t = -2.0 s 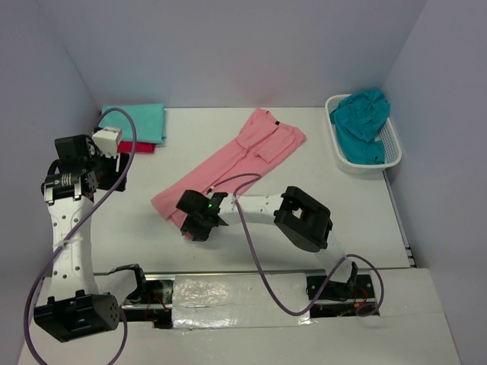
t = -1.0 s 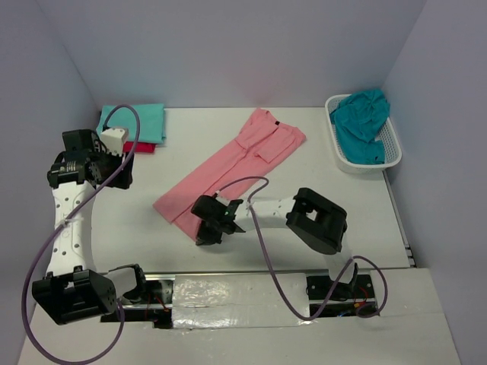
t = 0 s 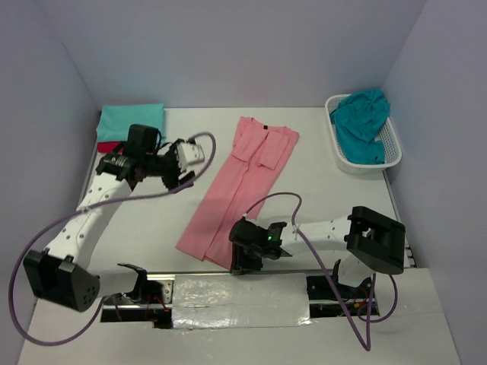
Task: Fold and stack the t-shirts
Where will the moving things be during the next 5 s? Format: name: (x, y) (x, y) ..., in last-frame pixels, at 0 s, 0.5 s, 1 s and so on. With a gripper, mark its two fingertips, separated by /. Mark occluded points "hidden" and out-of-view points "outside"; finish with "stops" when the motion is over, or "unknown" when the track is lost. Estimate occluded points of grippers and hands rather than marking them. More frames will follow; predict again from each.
pink t-shirt: (239, 191) (239, 191) (240, 191) (240, 193) (242, 181) (244, 173) (245, 170) stops
robot's left gripper: (187, 164)/(193, 184) (175, 222)/(164, 243) (184, 236)/(175, 252) (185, 243)/(183, 245) (189, 228)/(189, 228) (198, 182)/(198, 182) (211, 166)/(211, 166) (217, 159)/(217, 159) (218, 156)/(222, 164) (209, 121)/(222, 136) (206, 174)/(206, 181)
robot's right gripper: (232, 272)/(242, 272) (231, 268)/(246, 270) (229, 266)/(243, 270) (225, 265)/(235, 269) (234, 258)/(234, 258) (249, 207)/(249, 207) (261, 193)/(261, 193) (261, 181)/(261, 181) (269, 172)/(277, 176) (255, 165)/(259, 166) (240, 179)/(240, 179)

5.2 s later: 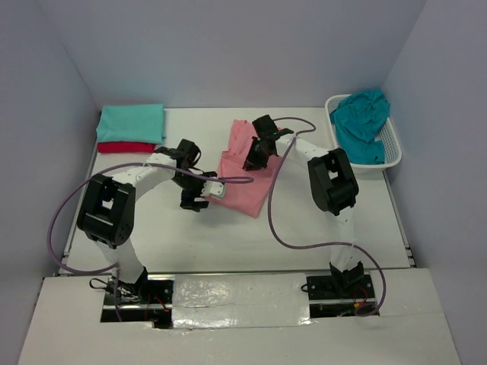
pink t-shirt: (246, 168) (246, 168) (248, 167) (248, 170) (247, 176) (240, 187) (241, 183) (242, 178) stops
robot's left gripper: (206, 193)/(200, 211) (214, 187)/(209, 204) (212, 196)/(211, 198) (210, 197)/(210, 197) (208, 211)/(208, 211) (205, 216)/(205, 216) (210, 175)/(210, 175) (216, 156)/(216, 156) (203, 140)/(216, 156) (191, 117)/(208, 125) (216, 150)/(230, 156)
robot's right gripper: (243, 168)/(246, 169) (258, 190)/(269, 197) (249, 214)/(259, 221) (252, 216)/(252, 216) (265, 221)/(265, 221) (272, 227)/(272, 227) (274, 184)/(274, 184) (275, 157)/(275, 157) (273, 151)/(281, 156) (276, 147)/(286, 151) (274, 151)/(283, 153)

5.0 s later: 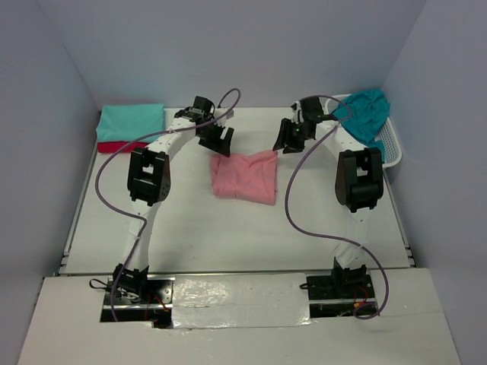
pink t-shirt: (244, 177) (244, 177) (244, 177) (244, 177) (244, 177) (244, 177) (244, 178) (243, 177) (242, 174) (240, 170) (239, 169)
robot's left gripper: (216, 149)/(230, 155) (221, 155)/(230, 158) (221, 154)/(233, 159) (220, 152)/(235, 160) (225, 142)/(237, 150) (224, 152)/(234, 158) (228, 156)/(228, 156) (223, 152)/(223, 152) (211, 155)/(211, 155) (209, 153)/(209, 153) (209, 151)/(209, 151)
robot's right gripper: (274, 150)/(283, 152) (272, 152)/(280, 154) (272, 153)/(279, 156) (272, 153)/(279, 156) (272, 153)/(279, 156) (272, 154)/(279, 156) (271, 155)/(279, 157) (269, 157)/(271, 157) (267, 147)/(267, 147) (270, 143)/(278, 146) (251, 149)/(251, 149)

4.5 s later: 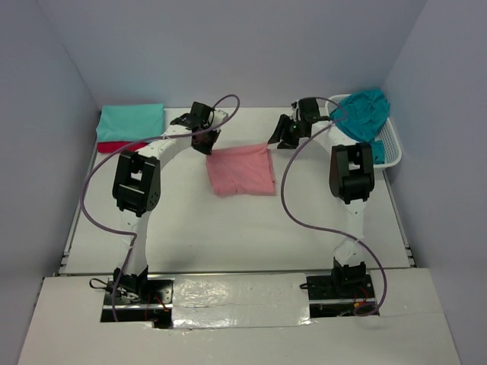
robot's left gripper: (210, 153)/(210, 153) (209, 151)/(209, 151) (208, 152)/(208, 152) (196, 117)/(216, 126) (194, 169)/(207, 175) (205, 182)/(215, 186) (212, 188)/(212, 188) (202, 188)/(202, 188) (185, 164)/(200, 175) (210, 156)/(211, 156) (204, 158)/(206, 158)
robot's right gripper: (269, 143)/(277, 147) (252, 147)/(252, 147) (261, 140)/(261, 140) (268, 138)/(272, 141) (269, 173)/(275, 176) (266, 187)/(271, 189) (266, 190)/(266, 190) (269, 192)/(269, 192) (272, 170)/(278, 172) (252, 154)/(252, 154) (259, 152)/(259, 152)

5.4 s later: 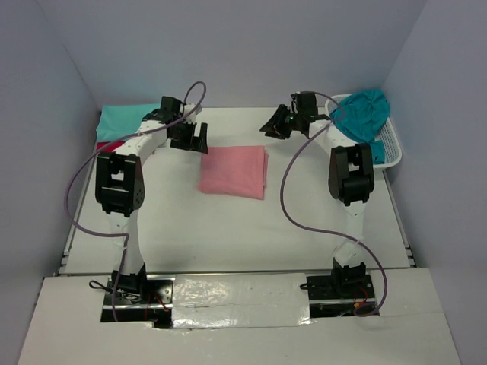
pink t-shirt: (233, 172) (232, 172) (220, 164) (200, 150) (179, 129) (149, 122) (136, 124) stops
robot's left gripper: (190, 150)/(208, 153) (198, 173)/(214, 171) (222, 181)/(222, 181) (185, 147)/(185, 147) (159, 112)/(159, 112) (125, 111)/(125, 111) (112, 119)/(114, 119) (90, 116)/(114, 114) (140, 95)/(163, 100) (182, 128)/(200, 137) (178, 135)/(196, 145)
robot's right gripper: (261, 131)/(265, 134) (260, 168)/(266, 171) (253, 175)/(257, 177) (266, 169)/(271, 171) (271, 170)/(276, 172) (272, 172)/(277, 174) (272, 170)/(277, 172) (272, 172)/(278, 174) (276, 141)/(285, 144) (348, 120)/(362, 130) (346, 140)/(354, 144)

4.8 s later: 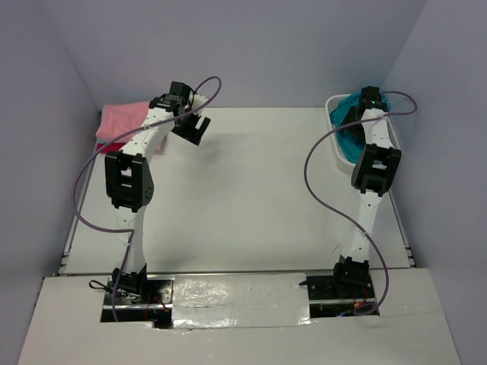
dark teal t-shirt: (360, 127) (361, 126) (365, 101) (341, 119) (237, 208) (230, 215) (230, 215) (236, 216) (248, 217) (246, 211) (236, 199)
robot's left gripper: (181, 134)/(199, 144) (176, 134)/(194, 144) (172, 129)/(191, 139) (148, 118)/(172, 129) (133, 124)/(158, 132) (188, 204)/(199, 223) (191, 235)/(193, 242) (162, 166)/(162, 166) (231, 218)/(234, 233) (203, 178)/(203, 178) (177, 168)/(177, 168)
robot's right gripper: (342, 136)/(357, 144) (351, 144)/(351, 144) (382, 74)/(382, 74) (373, 37)/(373, 37) (236, 134)/(254, 137) (259, 184)/(269, 185) (273, 206)/(280, 206) (295, 207)/(295, 207) (290, 209)/(290, 209) (314, 192)/(314, 192) (312, 197)/(312, 197)

